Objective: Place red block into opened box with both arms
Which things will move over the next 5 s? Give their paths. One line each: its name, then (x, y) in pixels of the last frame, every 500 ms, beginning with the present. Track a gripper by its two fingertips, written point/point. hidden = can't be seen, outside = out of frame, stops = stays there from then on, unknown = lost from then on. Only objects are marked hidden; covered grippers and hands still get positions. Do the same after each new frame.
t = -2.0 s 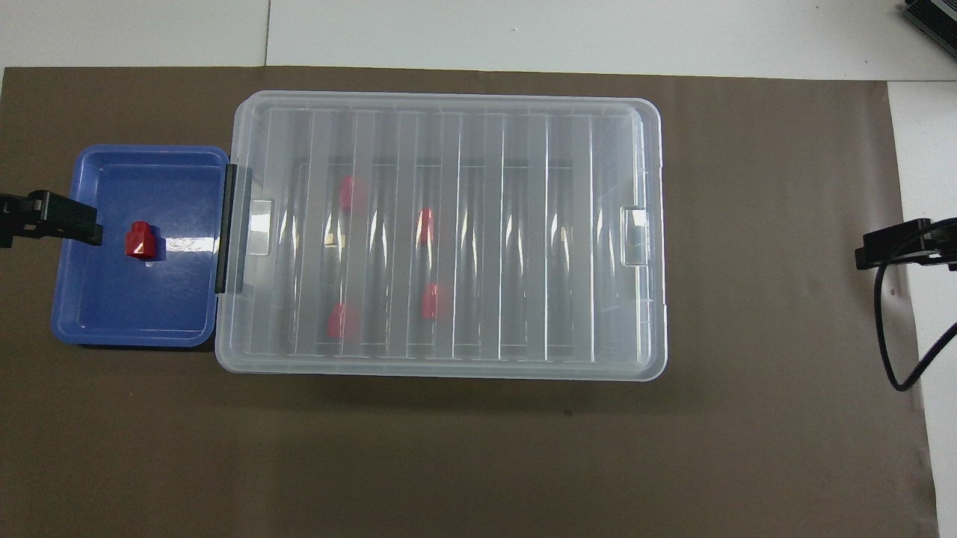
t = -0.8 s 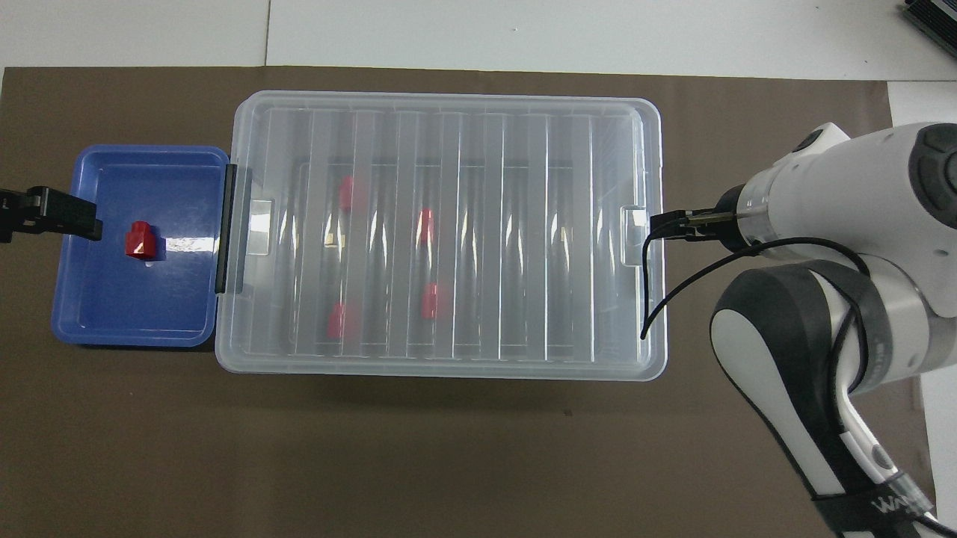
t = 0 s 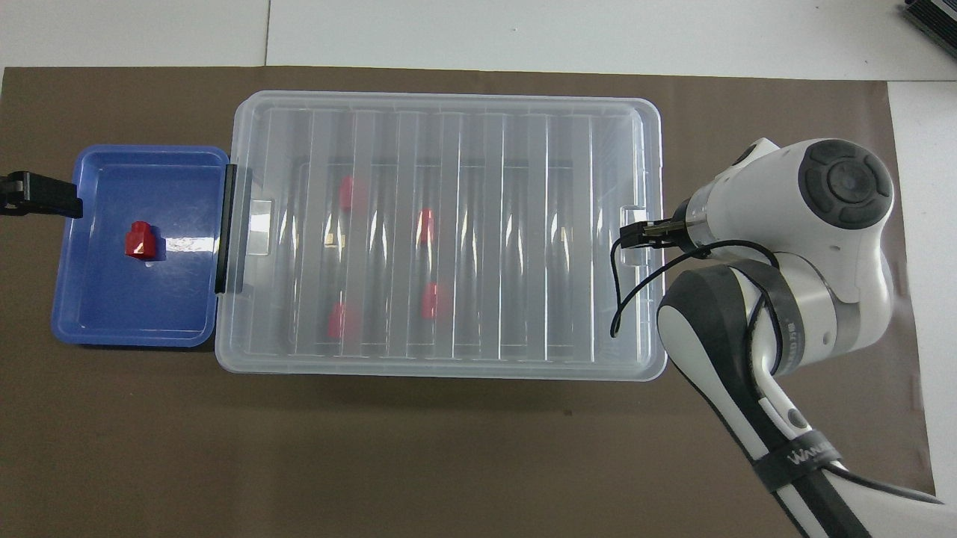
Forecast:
clear plastic lid: (444, 235) (452, 233) (494, 233) (525, 233) (539, 235) (559, 235) (570, 236) (573, 236) (574, 236) (581, 237) (583, 238)
red block: (141, 241) (141, 241) (141, 241) (141, 241) (141, 241) (141, 241) (136, 241) (107, 227) (183, 208) (254, 197) (292, 207)
robot's left gripper: (67, 206)/outside (92, 234)/(22, 240) (137, 253)/(77, 259) (148, 243)/(91, 249) (159, 245)/(103, 250) (159, 244)/(120, 248) (148, 246)/(128, 249) (110, 224)/(87, 231) (207, 199)/(186, 212) (269, 179)/(253, 196) (300, 194)/(284, 210)
robot's right gripper: (695, 235)/(635, 239) (717, 228)/(655, 233) (758, 225)/(695, 227) (786, 230)/(722, 229) (800, 233)/(736, 231) (818, 237)/(754, 234) (833, 240)/(767, 237) (835, 240)/(769, 237) (836, 239)/(769, 237) (846, 240)/(778, 239) (859, 235)/(789, 233)

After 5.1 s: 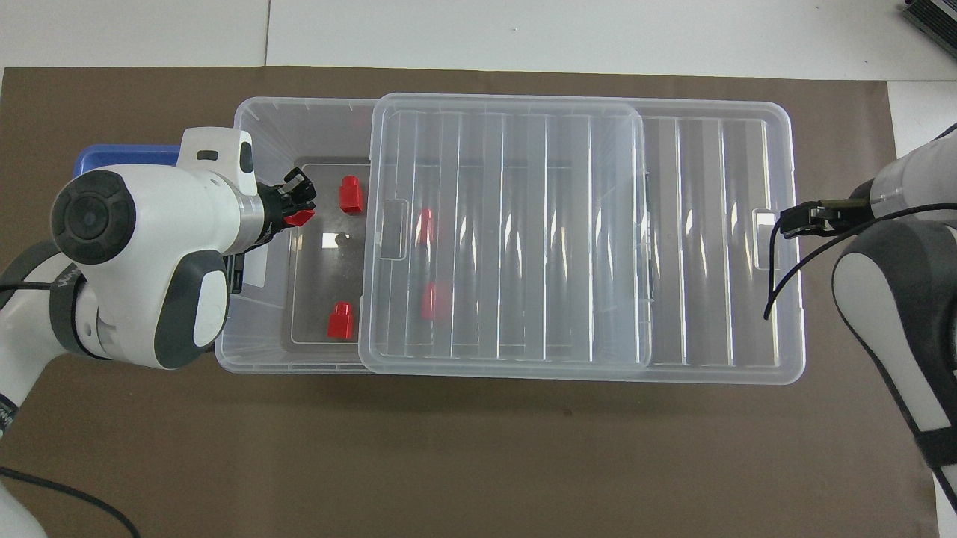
red block: (298, 211) (319, 224) (328, 232) (333, 238) stops
robot's left gripper: (305, 200)/(290, 215) (326, 214)/(312, 228) (335, 229)/(319, 239) (338, 235)/(320, 242) (342, 242)/(324, 247) (349, 237)/(313, 250) (349, 227)/(305, 249) (341, 212)/(303, 249) (312, 205)/(282, 254) (282, 188)/(255, 248) (188, 183)/(138, 239)
robot's right gripper: (861, 234)/(790, 230) (909, 252)/(829, 244) (929, 266)/(845, 258) (927, 265)/(843, 257) (929, 265)/(845, 257) (929, 265)/(845, 257) (929, 265)/(845, 257) (929, 265)/(845, 257) (930, 265)/(846, 257) (930, 258)/(846, 250) (921, 233)/(843, 231)

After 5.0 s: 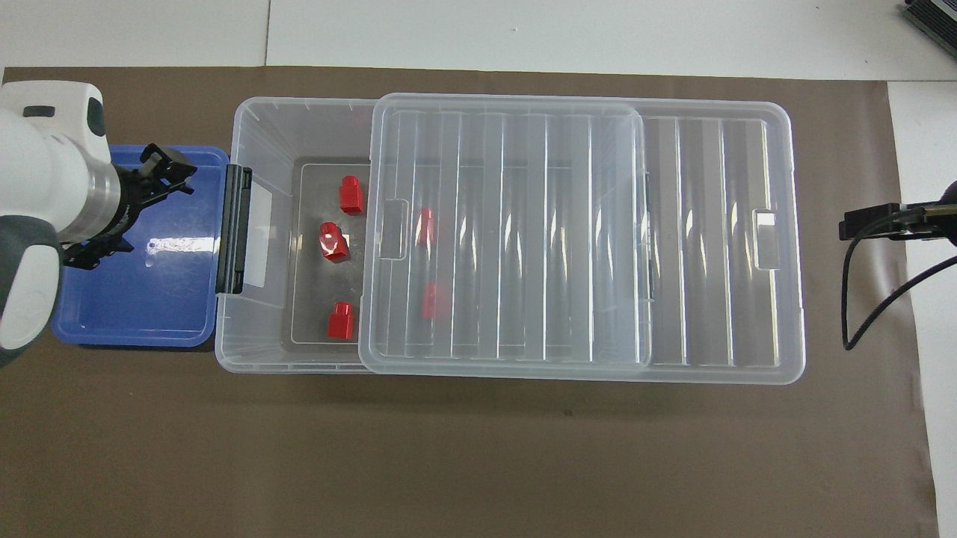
clear plastic lid: (583, 238) (583, 238) (583, 238) (583, 238) (580, 237) (555, 236) (522, 236) (491, 235) (471, 235) (451, 235) (449, 235)
robot's left gripper: (179, 186)/(125, 240) (70, 242)/outside (25, 294)/outside (59, 287)/outside (88, 276)/(1, 283) (81, 277)/outside (82, 280)/outside (83, 278)/outside (95, 264)/(9, 267) stops
robot's right gripper: (922, 231)/(845, 231) (874, 225)/(853, 227) (819, 226)/(818, 226) (802, 224)/(802, 224) (793, 223)/(792, 223) (767, 221)/(766, 222) (732, 222)/(731, 222) (706, 224)/(705, 224) (684, 224)/(684, 224) (669, 226)/(668, 226) (668, 226)/(668, 226)

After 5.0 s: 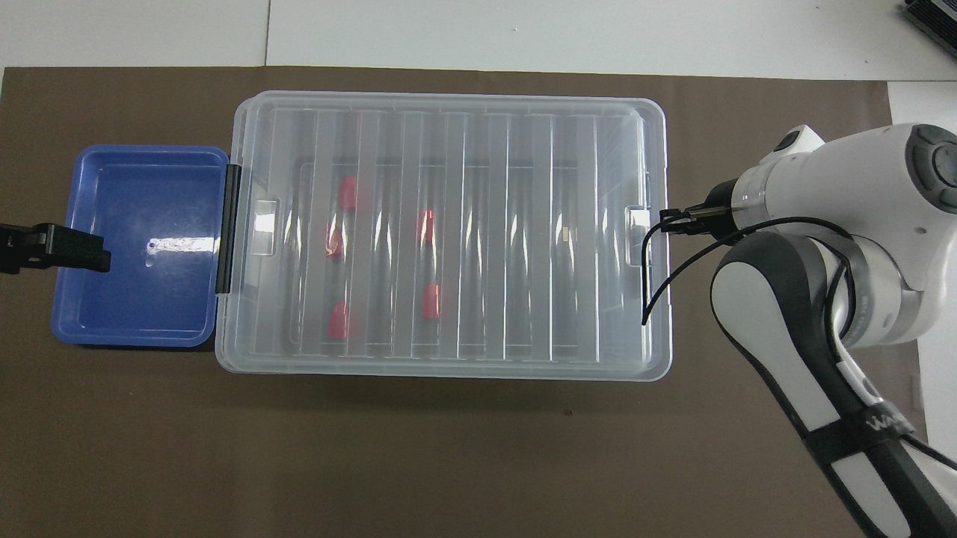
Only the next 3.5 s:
robot's right gripper: (668, 226)/(668, 226) (680, 226)/(675, 226) (794, 223)/(737, 226) (887, 254)/(808, 249) (931, 262)/(851, 259) stops

